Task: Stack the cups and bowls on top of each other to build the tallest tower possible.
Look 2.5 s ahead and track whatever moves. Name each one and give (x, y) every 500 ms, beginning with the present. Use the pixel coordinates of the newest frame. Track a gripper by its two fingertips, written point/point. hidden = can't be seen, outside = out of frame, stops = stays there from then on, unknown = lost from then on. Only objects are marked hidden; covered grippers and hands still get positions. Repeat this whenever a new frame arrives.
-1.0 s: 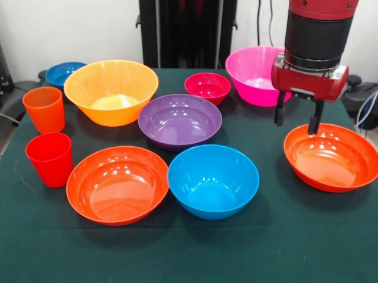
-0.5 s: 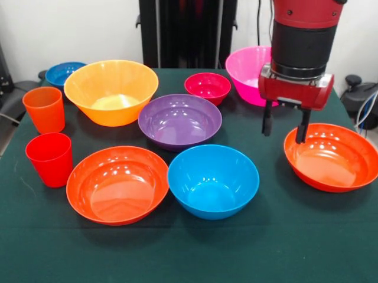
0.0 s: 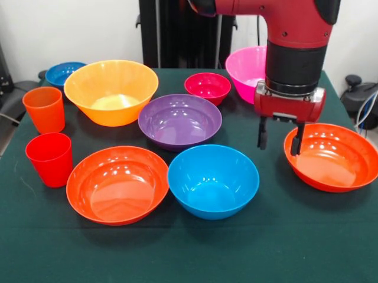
shallow orange bowl: (332, 157) (332, 157) (328, 152) (326, 148) (338, 161) (349, 171)
gripper: (293, 155)/(269, 150) (306, 155)/(283, 152) (316, 164)/(294, 162) (308, 178)/(286, 176) (310, 180)/(288, 179) (309, 181)/(293, 180)

